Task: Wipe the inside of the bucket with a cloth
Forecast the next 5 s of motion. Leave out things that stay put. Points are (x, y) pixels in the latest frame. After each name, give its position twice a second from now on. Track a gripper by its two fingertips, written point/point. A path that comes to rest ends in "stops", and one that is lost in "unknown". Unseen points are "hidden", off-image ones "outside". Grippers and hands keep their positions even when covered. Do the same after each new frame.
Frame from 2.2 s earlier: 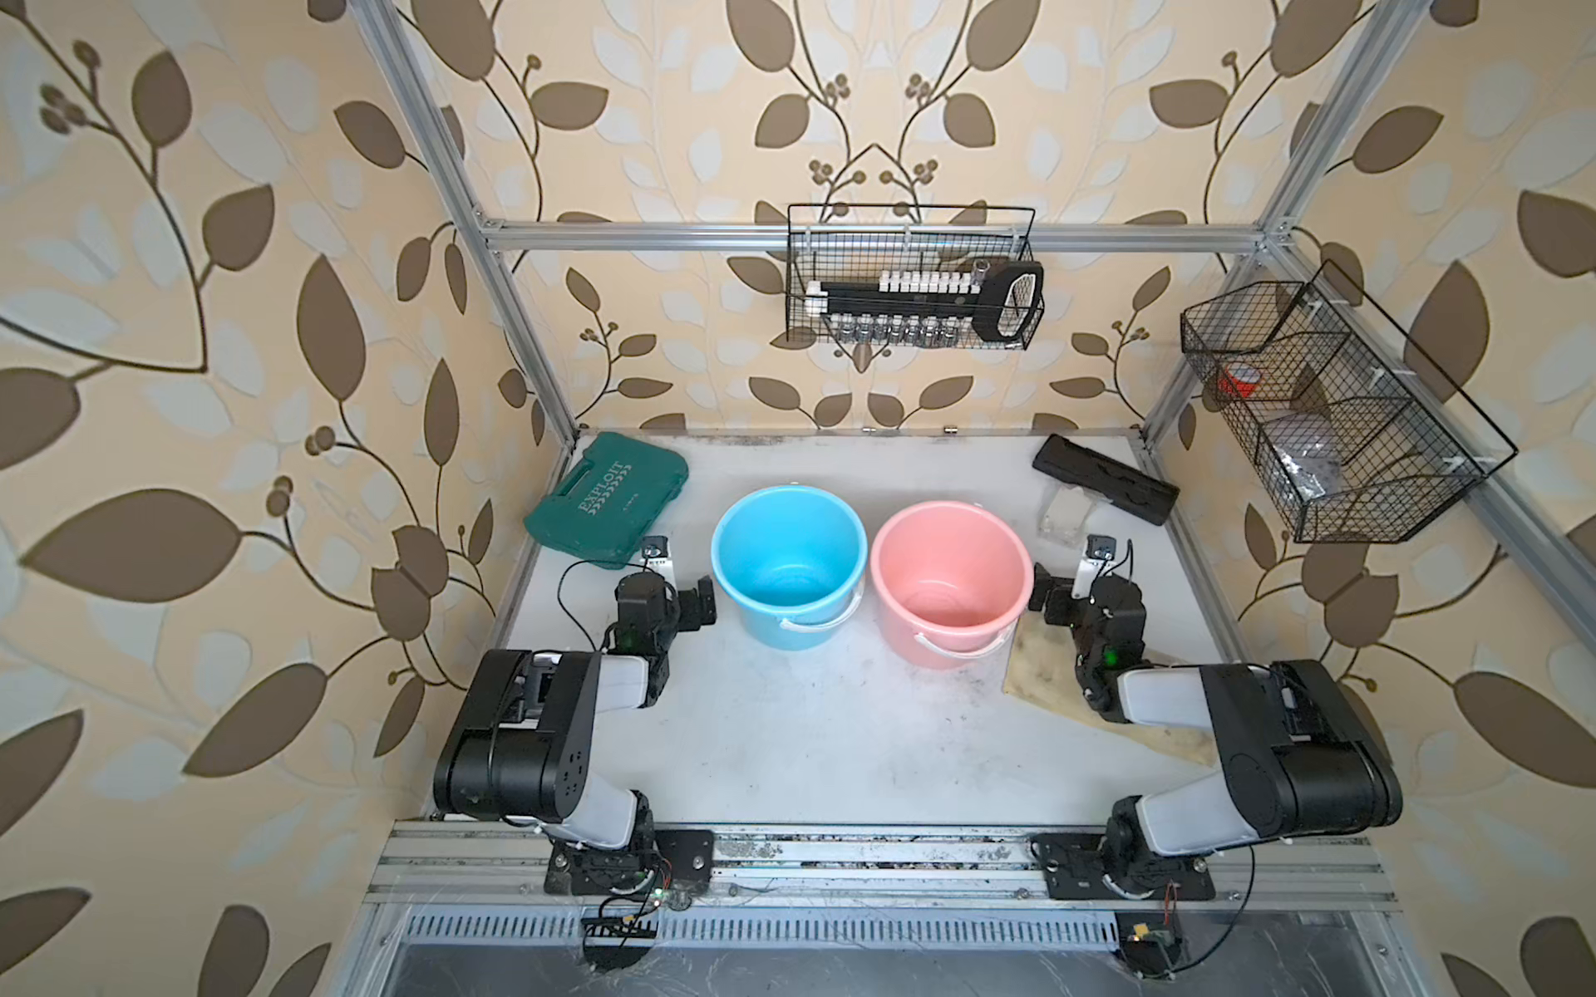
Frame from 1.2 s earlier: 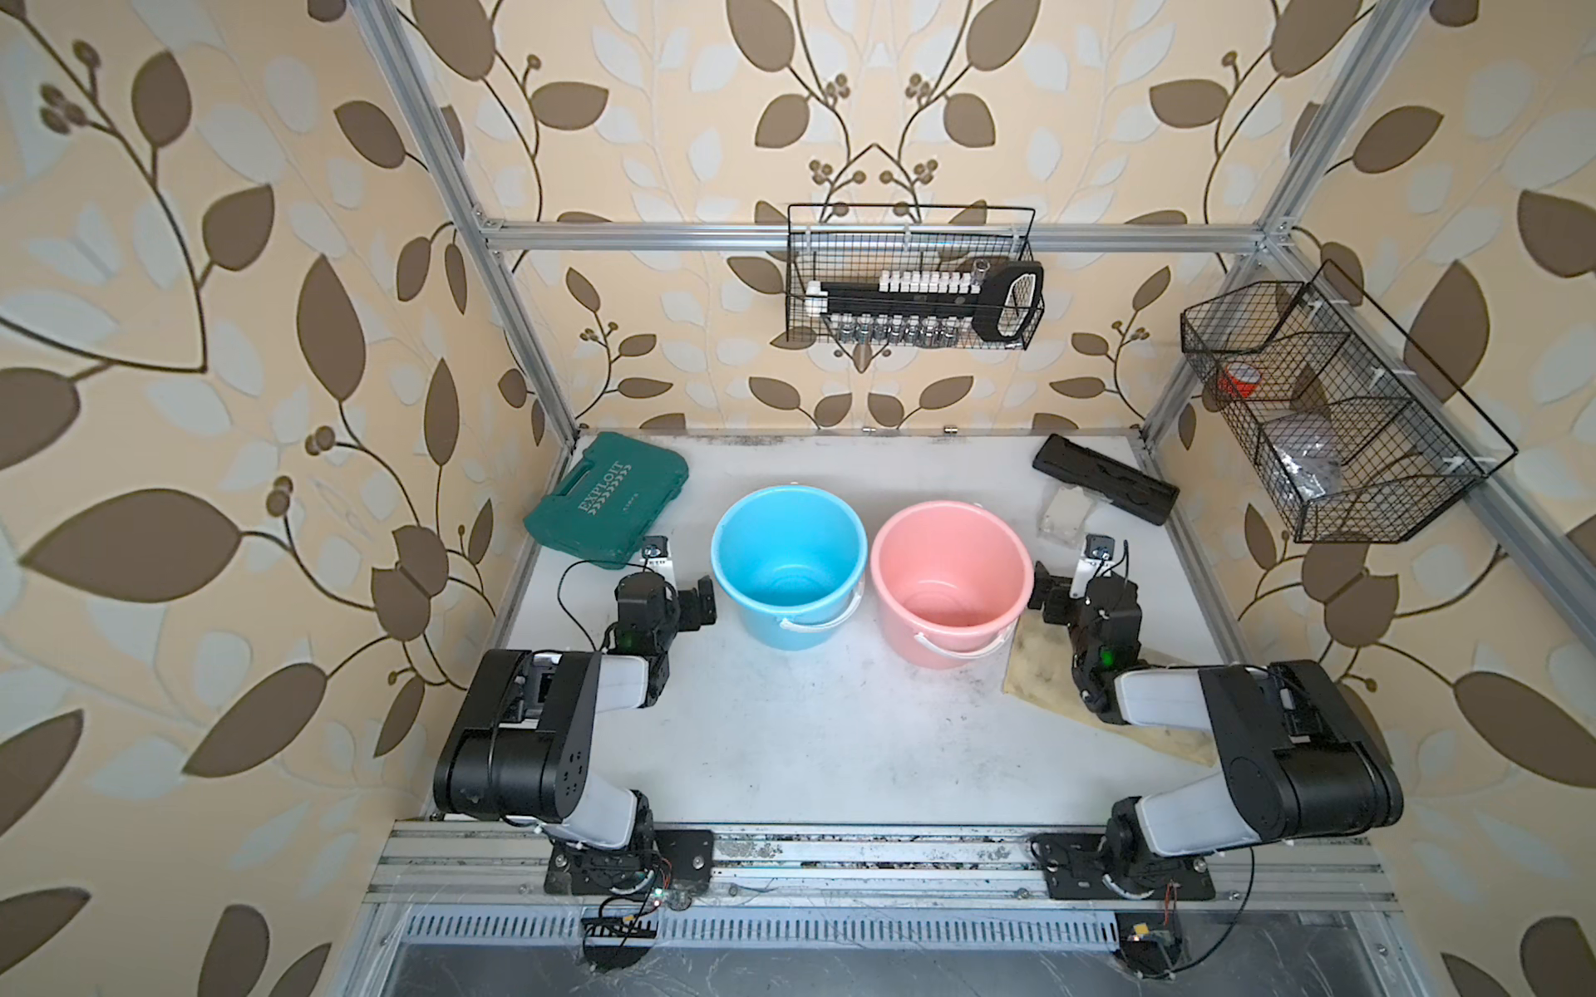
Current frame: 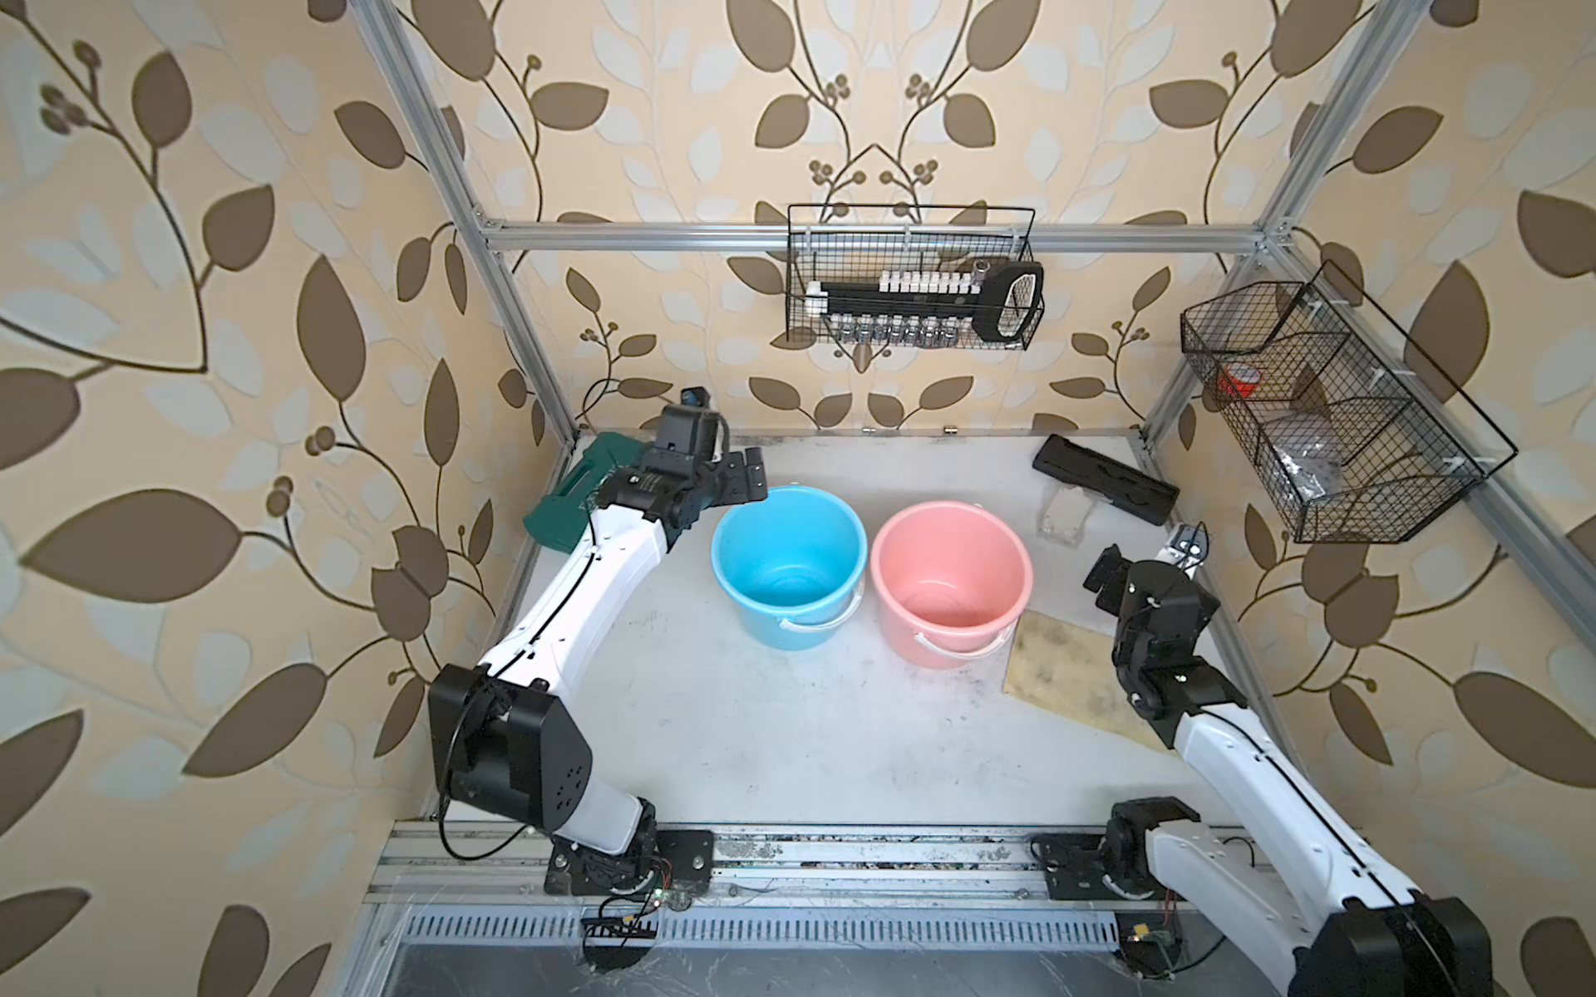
robot's left gripper: (692, 477)/(755, 469) (834, 474)/(895, 484) (886, 507)/(942, 528) (880, 513)/(932, 533) (889, 517)/(910, 526) stops
robot's right gripper: (1115, 551)/(1185, 583) (1128, 580)/(1196, 620) (1100, 608)/(1165, 648) (1088, 622)/(1151, 661) (1084, 633)/(1148, 672) (1079, 644)/(1142, 685) (1089, 662)/(1151, 706) (1082, 669)/(1142, 712) (1080, 669)/(1134, 707) (1098, 677)/(1108, 683) (1093, 671)/(1095, 673)

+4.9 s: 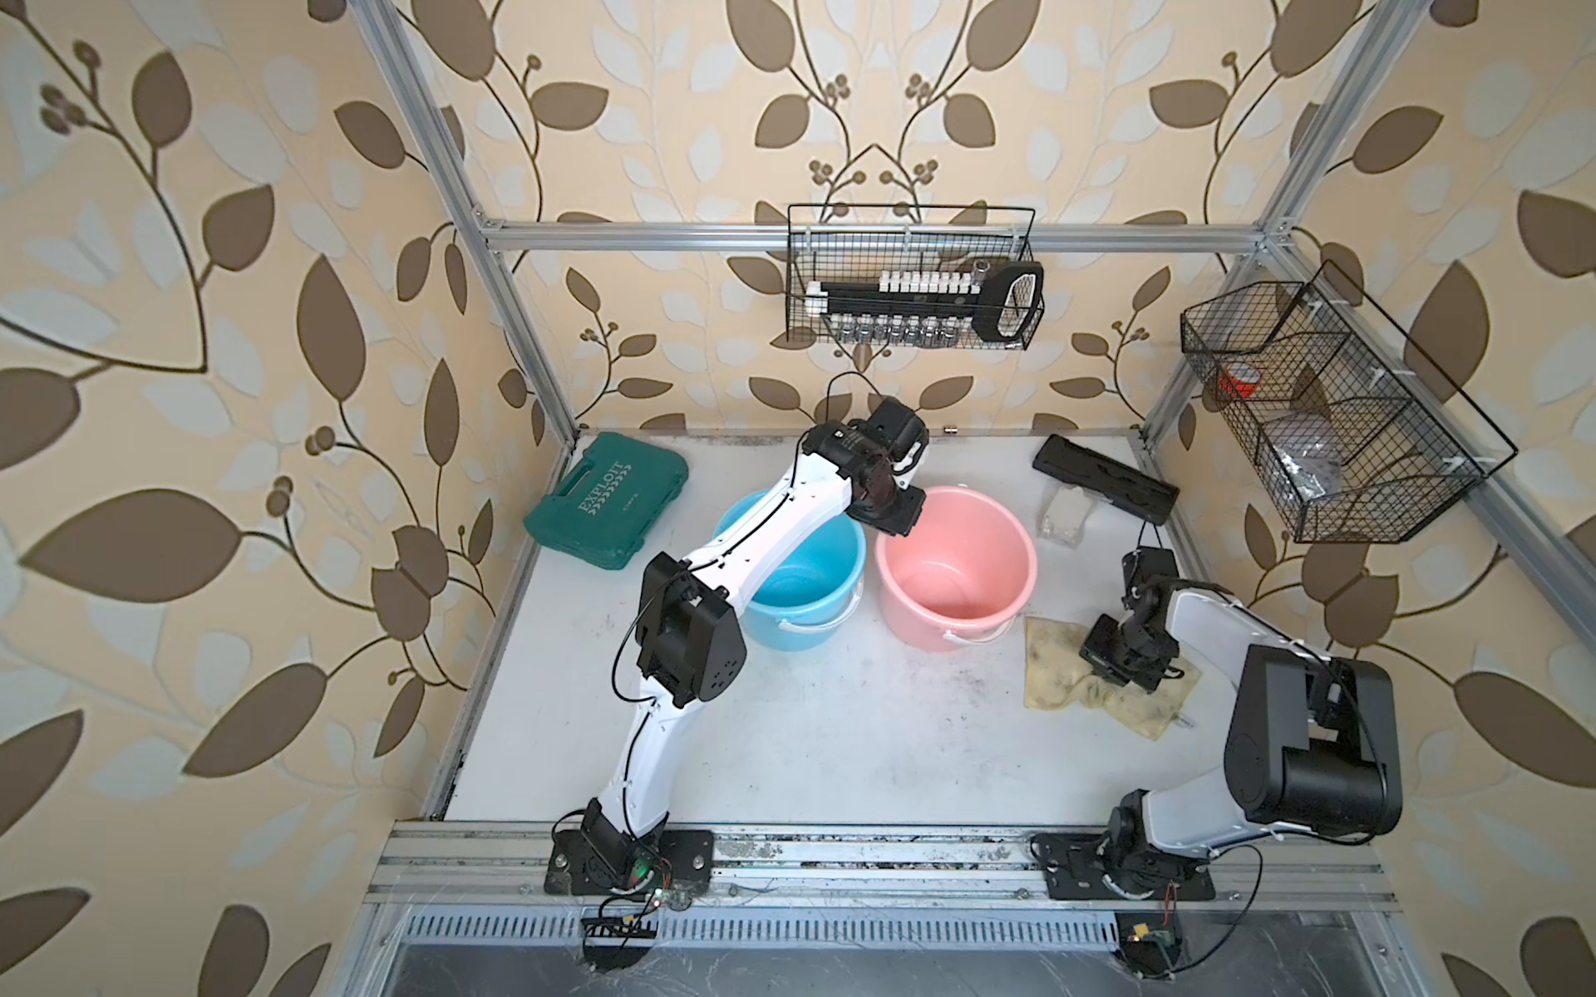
pale yellow cloth: (1107, 673) (1098, 607) (1065, 575) (1019, 577) (990, 582) (974, 592) (961, 605) (962, 614) (978, 610) (974, 599) (954, 596)
robot's left gripper: (896, 520)/(903, 523) (897, 507)/(905, 510) (911, 524)/(919, 528) (920, 530)/(928, 534) (906, 533)/(914, 536) (894, 549)/(903, 551) (875, 556)/(884, 557) (883, 563)/(892, 564) (901, 552)/(909, 552) stops
robot's right gripper: (1098, 675)/(1100, 676) (1092, 610)/(1094, 611) (1085, 570)/(1086, 570) (1024, 574)/(1025, 574) (992, 585)/(994, 585) (977, 575)/(979, 574) (967, 598)/(969, 597) (960, 596)/(962, 595) (979, 600)/(981, 600) (970, 607)/(973, 606) (914, 618)/(916, 618)

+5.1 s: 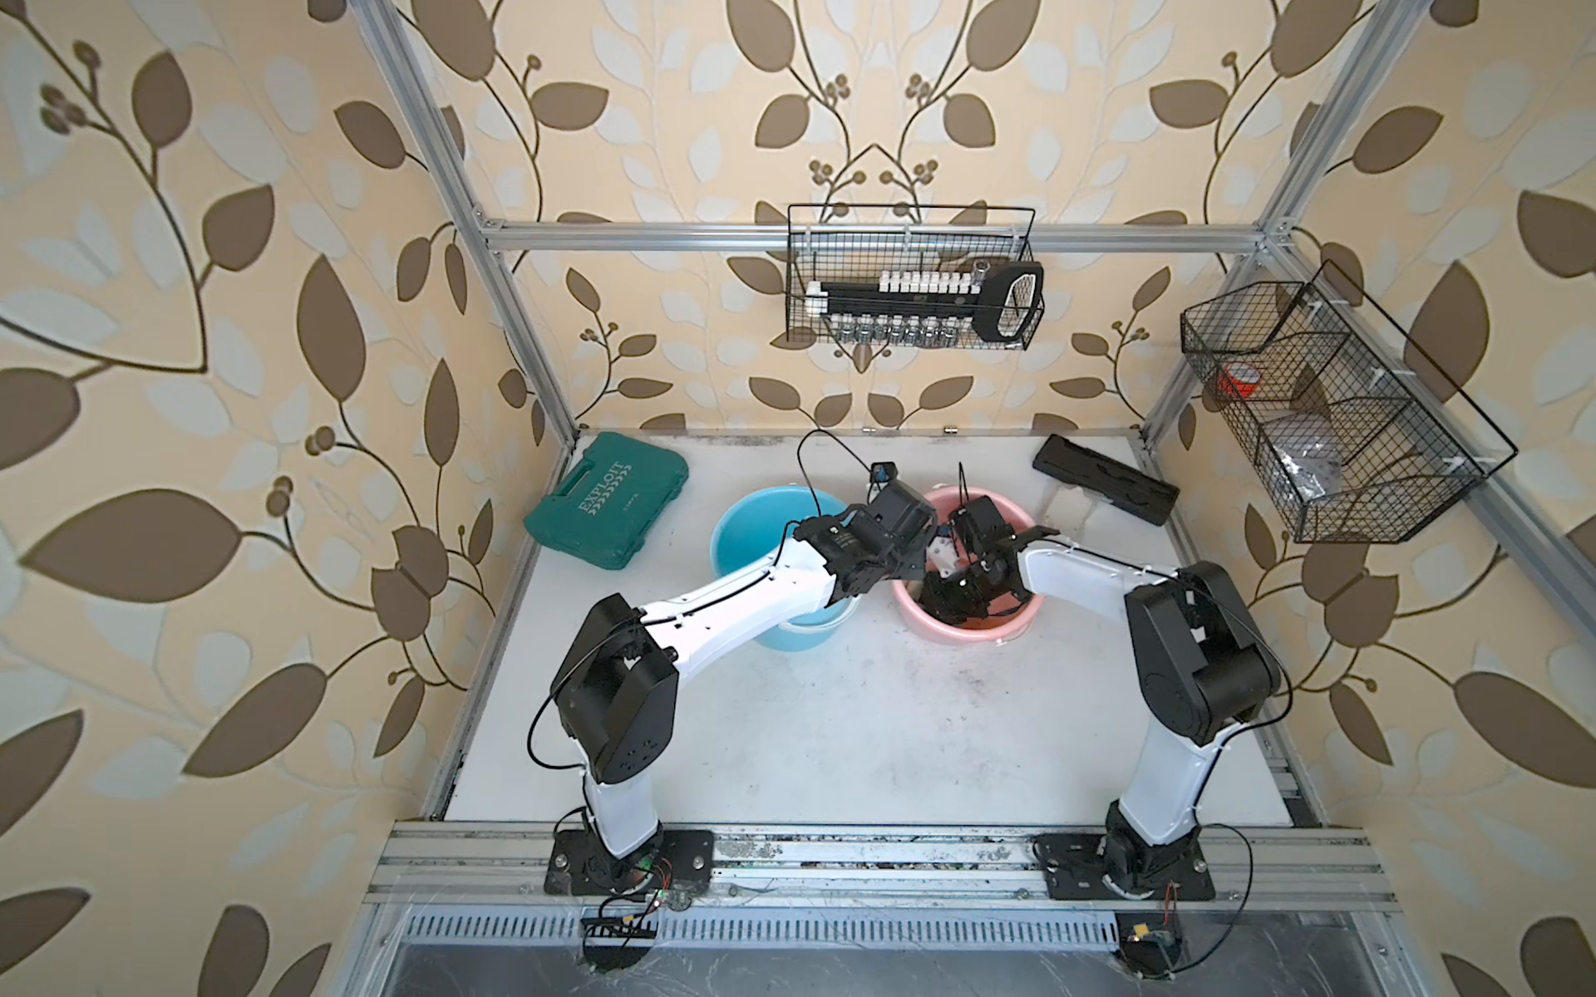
robot's right gripper: (913, 619)/(914, 619) (956, 599)/(958, 598) (997, 606)/(1000, 605) (985, 613)/(987, 612) (947, 596)/(950, 597) (927, 585)/(929, 586) (942, 603)/(944, 603) (990, 593)/(992, 593) (954, 612)/(956, 612) (905, 590)/(907, 591) (898, 584)/(899, 585)

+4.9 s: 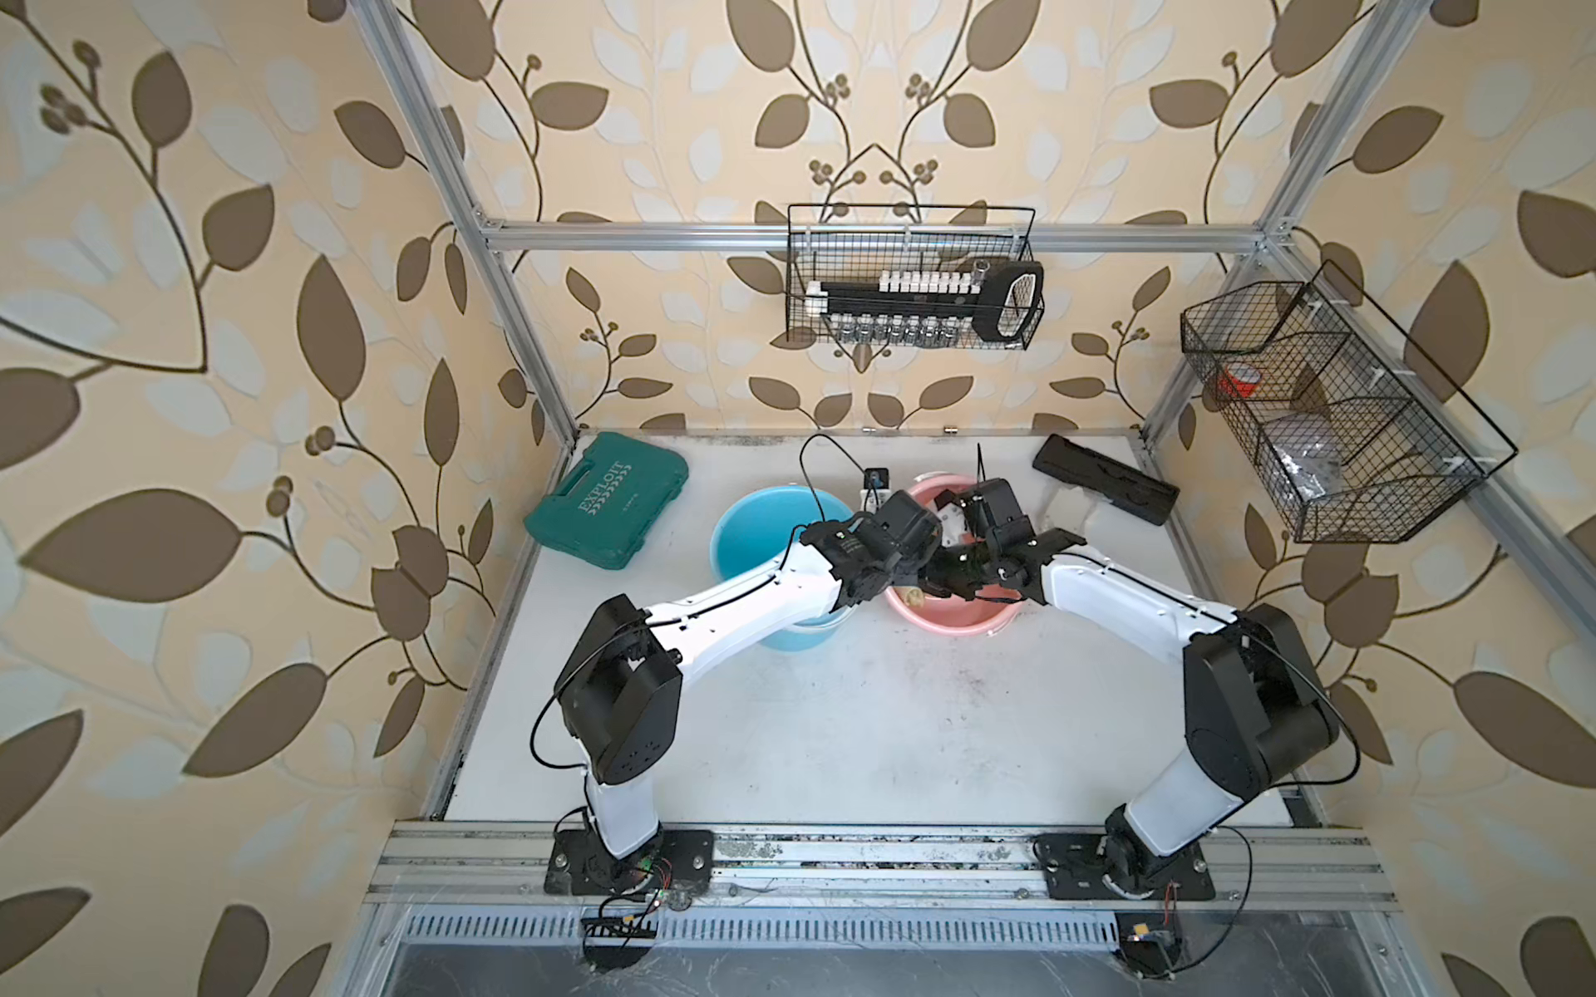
pale yellow cloth: (928, 588) (934, 599) (955, 605) (980, 603) (963, 601) (947, 598) (930, 596) (988, 604) (1047, 612) (1126, 601) (1019, 544)
robot's right gripper: (895, 578)/(897, 579) (915, 608)/(917, 608) (965, 619)/(967, 619) (1006, 587)/(1008, 586) (972, 633)/(974, 632) (914, 609)/(916, 609) (912, 610)/(914, 611) (969, 631)/(971, 631) (1054, 634)/(1057, 634) (1154, 577)/(1157, 577) (1023, 541)/(1025, 541)

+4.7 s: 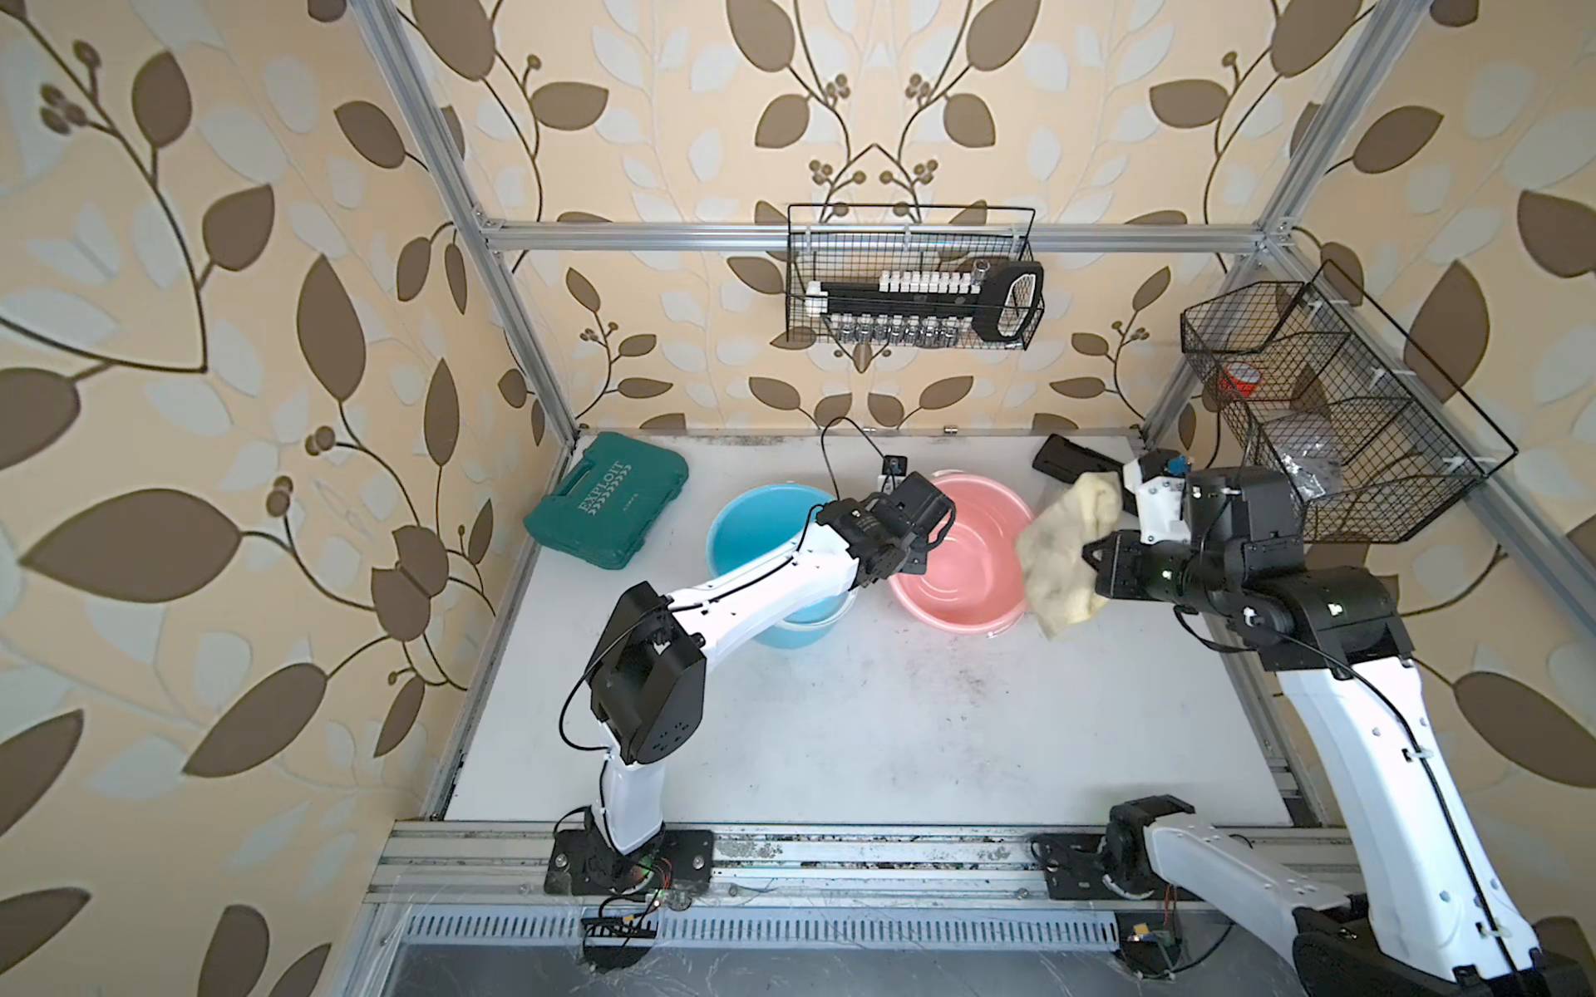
pink bucket: (965, 551) (968, 567) (971, 581) (971, 589) (966, 580) (961, 572) (956, 565) (962, 563) (975, 572) (983, 582) (984, 592)
pale yellow cloth: (1065, 548) (983, 541) (957, 548) (947, 554) (983, 555) (1002, 591) (1040, 638) (1027, 603) (988, 572) (977, 576) (971, 587)
robot's left gripper: (888, 541)/(896, 542) (893, 556)/(901, 556) (900, 575)/(908, 576) (898, 575)/(906, 575) (894, 565)/(902, 566) (888, 552)/(897, 553) (884, 546)/(892, 547) (889, 544)/(897, 545) (907, 554)/(915, 555) (914, 564)/(922, 565) (920, 573)/(928, 573)
robot's right gripper: (1086, 553)/(1089, 553) (996, 540)/(998, 540) (994, 530)/(997, 530) (920, 538)/(922, 538) (1000, 532)/(1003, 533) (1031, 594)/(1034, 594) (1045, 652)/(1047, 652) (1052, 593)/(1055, 593) (976, 552)/(978, 552) (990, 578)/(992, 578) (997, 578)/(1000, 578)

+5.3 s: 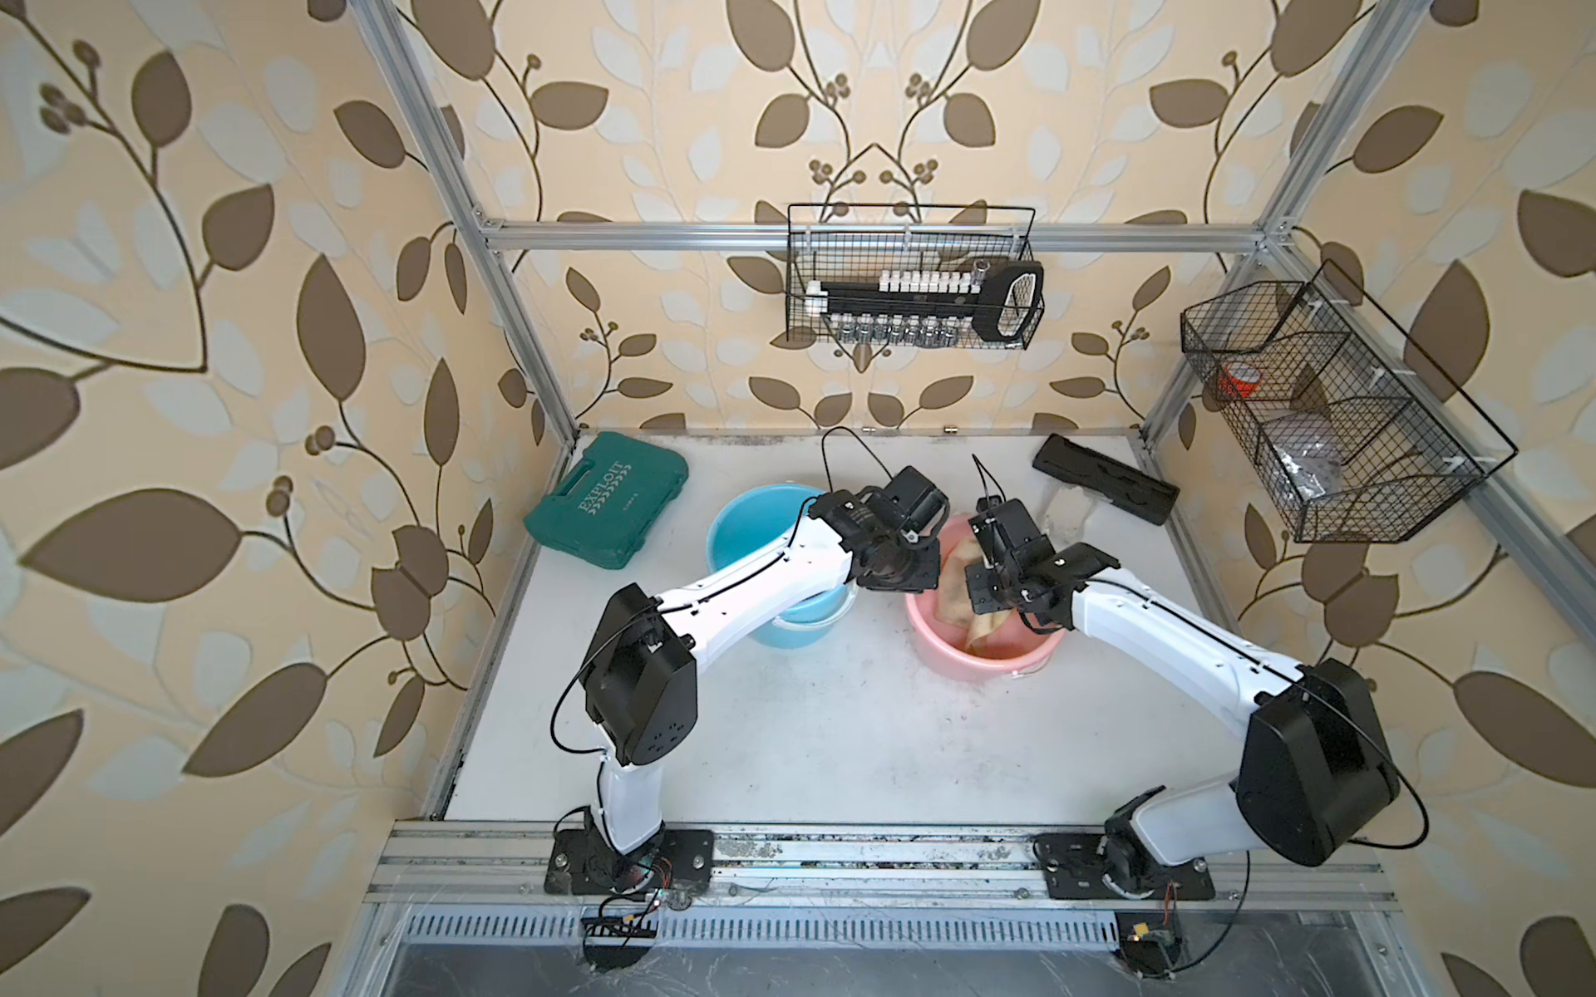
pink bucket: (982, 598) (980, 597) (980, 583) (974, 571) (977, 582) (982, 591) (982, 596) (978, 571) (973, 558) (966, 557) (960, 561)
pale yellow cloth: (965, 593) (961, 598) (965, 606) (957, 597) (944, 593) (958, 586) (970, 618) (965, 601) (959, 594) (939, 588) (925, 588)
robot's right gripper: (989, 583)/(992, 582) (984, 596)/(987, 596) (985, 605)/(987, 604) (962, 610)/(965, 610) (924, 630)/(926, 630) (972, 589)/(974, 589) (1000, 610)/(1002, 609) (997, 601)/(999, 600) (974, 606)/(977, 606) (904, 606)/(906, 606) (904, 598)/(906, 598)

